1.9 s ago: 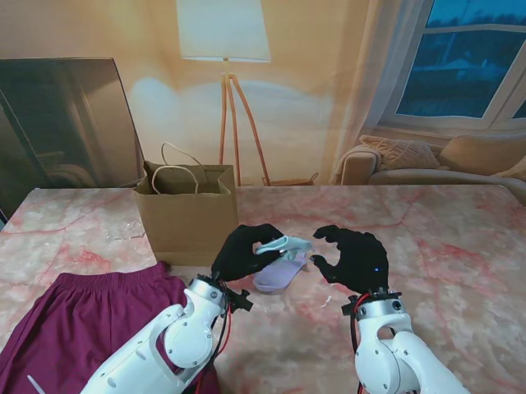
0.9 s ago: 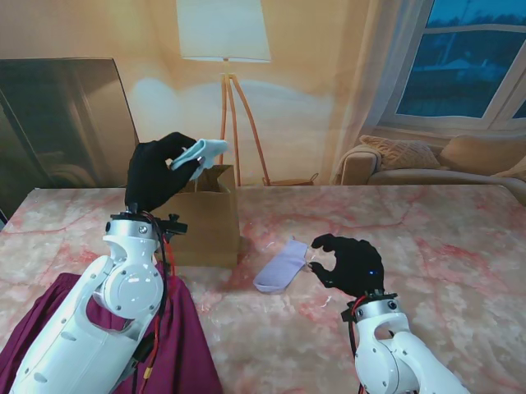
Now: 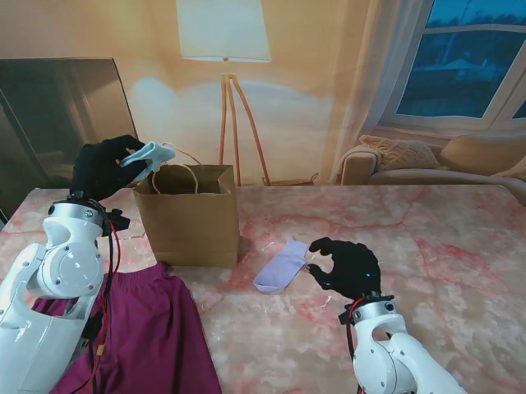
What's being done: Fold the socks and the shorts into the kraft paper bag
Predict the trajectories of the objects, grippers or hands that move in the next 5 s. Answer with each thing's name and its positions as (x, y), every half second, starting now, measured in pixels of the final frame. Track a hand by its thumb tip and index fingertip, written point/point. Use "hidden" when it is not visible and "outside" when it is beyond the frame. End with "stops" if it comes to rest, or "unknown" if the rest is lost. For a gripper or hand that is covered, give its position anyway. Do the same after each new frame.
light blue sock: (150, 157) (159, 176) (163, 177) (162, 184) (162, 189) (164, 188) (172, 192) hidden hidden hidden hidden
left robot hand: (146, 163)/(146, 146) (156, 181)/(159, 166) (155, 181)/(164, 158) (156, 187)/(161, 163) (157, 192)/(166, 168) (159, 192)/(162, 168) (162, 192)/(168, 172) (172, 182)/(170, 172) (159, 161)/(156, 149) (199, 196)/(201, 181) (240, 231)/(247, 213)

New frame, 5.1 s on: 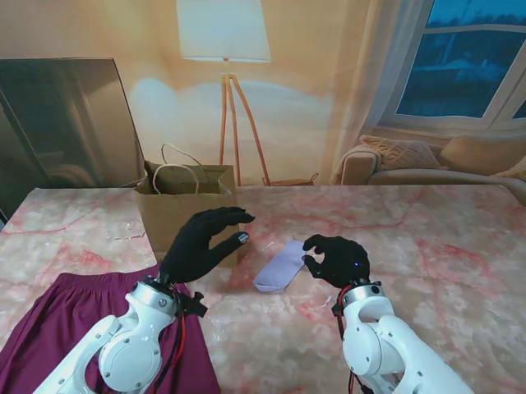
lavender sock: (281, 268) (281, 268) (281, 268) (281, 268) (281, 268) (282, 268) (284, 267) (296, 263) (316, 259) (309, 263) (303, 264)
left robot hand: (247, 236)/(254, 218) (254, 260)/(263, 245) (256, 261)/(265, 247) (253, 259)/(263, 246) (250, 258)/(260, 248) (248, 259)/(258, 250) (247, 260)/(257, 253) (247, 263)/(257, 254) (247, 263)/(257, 255) (248, 261)/(259, 254) (251, 259)/(262, 252)
right robot hand: (304, 258)/(304, 249) (300, 251)/(299, 242) (298, 258)/(298, 241) (293, 254)/(293, 235) (294, 254)/(296, 239) (299, 255)/(298, 243) (304, 254)/(303, 241) (319, 248)/(315, 237) (337, 245)/(334, 232) (316, 259)/(311, 244) (295, 263)/(293, 249)

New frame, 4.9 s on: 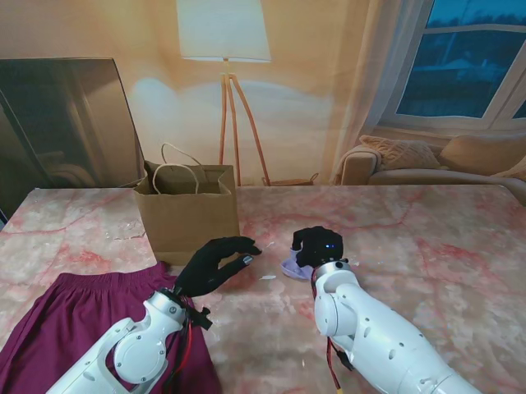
lavender sock: (303, 263) (302, 265) (301, 267) (301, 268) (300, 271) (306, 266) (315, 268) (318, 270) (310, 266) (300, 262) (283, 241)
left robot hand: (251, 259)/(261, 252) (252, 260)/(263, 254) (252, 260)/(263, 254) (252, 260)/(263, 254) (252, 261)/(262, 254) (262, 267)/(268, 247) (281, 275)/(284, 238) (298, 282)/(303, 241) (307, 282)/(309, 248) (302, 267)/(295, 243) (284, 245)/(273, 222)
right robot hand: (299, 263)/(294, 249) (280, 264)/(288, 250) (302, 259)/(307, 250) (304, 268)/(307, 256) (304, 270)/(306, 257) (313, 262)/(313, 252) (324, 262)/(324, 253) (327, 265)/(327, 256) (319, 262)/(318, 253) (311, 257)/(311, 248) (312, 255)/(314, 241)

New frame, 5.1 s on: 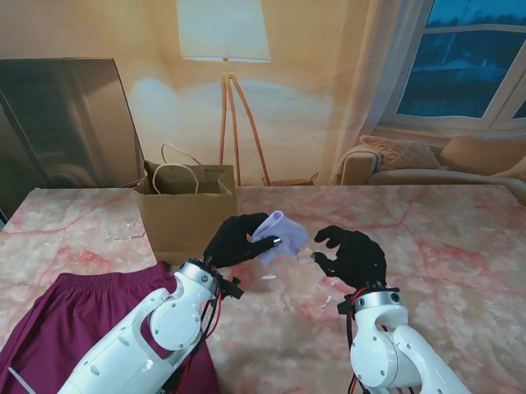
lavender sock: (279, 236) (241, 183) (176, 141) (153, 143) (155, 164) (159, 176) (164, 177) (168, 180) (172, 183) (168, 182) hidden
left robot hand: (279, 240)/(269, 217) (242, 189)/(226, 163) (179, 146)/(157, 122) (154, 147)/(136, 124) (155, 168)/(144, 146) (157, 179)/(155, 159) (158, 177)/(164, 157) (161, 177)/(169, 155) (162, 177)/(164, 158) (169, 176)/(168, 158) (172, 170)/(167, 161)
right robot hand: (313, 255)/(316, 240) (312, 259)/(315, 247) (312, 259)/(315, 247) (311, 259)/(314, 248) (309, 261)/(312, 250) (307, 263)/(310, 251) (305, 259)/(308, 248) (300, 251)/(303, 240) (296, 243)/(299, 234) stops

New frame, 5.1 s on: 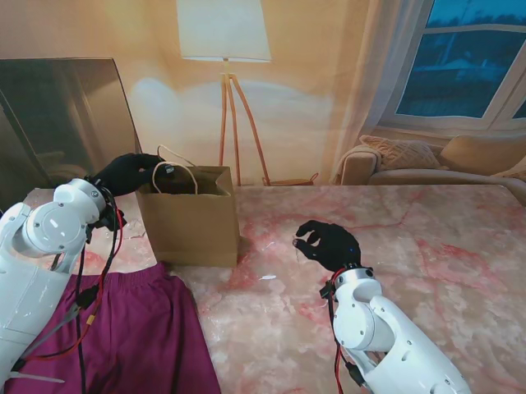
maroon shorts: (112, 338) (112, 338) (112, 338) (112, 338) (112, 338) (112, 338) (112, 338) (112, 338) (112, 339) (114, 339) (136, 340)
left robot hand: (172, 169)/(166, 162) (159, 155)/(160, 152) (155, 151)/(161, 145) (168, 180)/(173, 164) (201, 220)/(212, 200) (216, 258)/(229, 240) (215, 277)/(227, 262) (215, 280)/(226, 265) (211, 280)/(222, 265) stops
right robot hand: (294, 241)/(297, 235) (295, 241)/(298, 234) (298, 240)/(302, 232) (301, 247)/(305, 237) (301, 260)/(301, 248) (289, 283)/(282, 271) (254, 316)/(244, 306) (206, 351)/(192, 346) (194, 350)/(188, 342) (186, 347)/(187, 337) (213, 332)/(217, 328)

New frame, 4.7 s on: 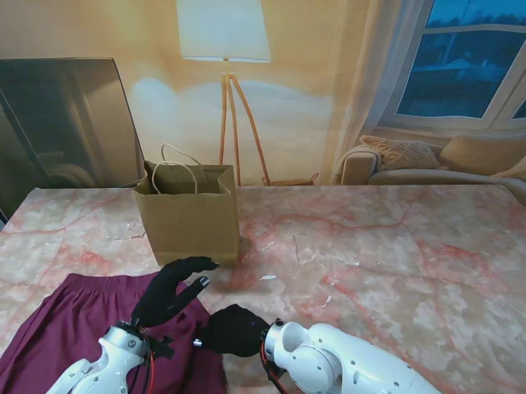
maroon shorts: (120, 341) (149, 340) (183, 338) (230, 333) (274, 328) (315, 321) (320, 319) (326, 318) (330, 316) (316, 310) (314, 313)
left robot hand: (207, 280)/(218, 265) (208, 279)/(219, 265) (211, 279)/(221, 264) (216, 279)/(227, 265) (229, 282)/(239, 268) (242, 288)/(251, 280) (253, 292)/(260, 284) (265, 295)/(268, 288) (276, 299)/(275, 292) (264, 309)/(260, 310) (269, 343)/(261, 350)
right robot hand: (195, 342)/(198, 333) (228, 325)/(232, 323) (263, 308)/(268, 313) (307, 296)/(312, 302) (350, 283)/(353, 292) (376, 272)/(381, 278) (371, 278)/(377, 285) (367, 285)/(374, 292) (362, 290)/(370, 298) (335, 268)/(343, 273) (311, 257)/(319, 261)

